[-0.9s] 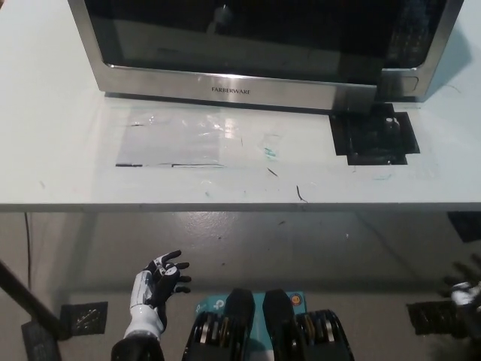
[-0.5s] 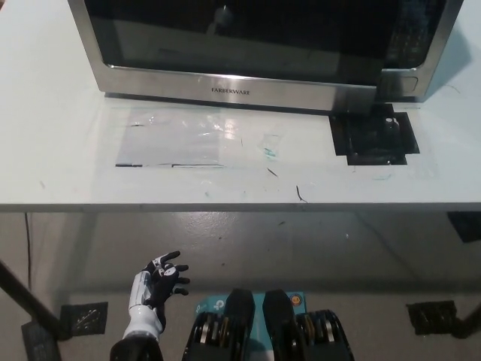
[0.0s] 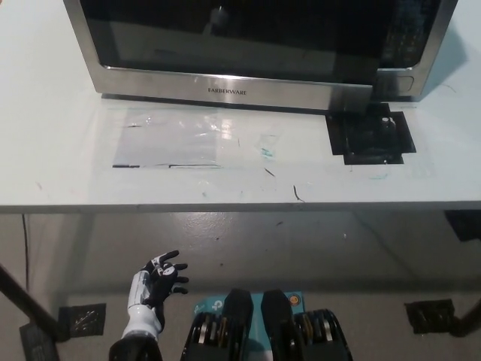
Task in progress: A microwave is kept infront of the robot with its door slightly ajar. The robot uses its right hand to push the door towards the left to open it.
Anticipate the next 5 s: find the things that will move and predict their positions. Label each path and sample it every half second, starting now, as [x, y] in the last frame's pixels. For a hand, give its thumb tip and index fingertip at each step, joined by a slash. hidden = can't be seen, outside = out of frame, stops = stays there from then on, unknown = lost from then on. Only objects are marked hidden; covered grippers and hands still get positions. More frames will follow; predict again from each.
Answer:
microwave door: [234, 50] [234, 50] [234, 50] [234, 50] [233, 50] [226, 51] [220, 56] [226, 77] [213, 99] [146, 139] [52, 160]
left robot hand: [174, 272]/[178, 252] [173, 272]/[177, 253] [176, 272]/[179, 253] [178, 271]/[181, 252] [180, 271]/[184, 253] [182, 271]/[186, 254] stops
right robot hand: outside outside [458, 43]/[470, 2] [417, 39]/[441, 3] [403, 43]/[428, 11] [378, 52]/[408, 21] [368, 72]/[398, 44] [360, 147]/[384, 99] [335, 205]/[364, 159] [280, 248]/[284, 194] [295, 257]/[304, 208]

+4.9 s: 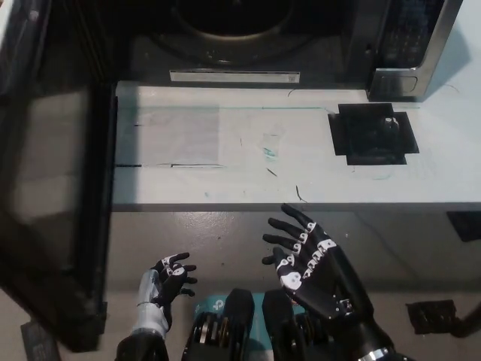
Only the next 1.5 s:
microwave door: [54, 167] [45, 131] [42, 139] [46, 162]
right robot hand: [277, 256]/[283, 207] [371, 261]/[385, 211] [419, 287]/[431, 250] [422, 297]/[434, 265]

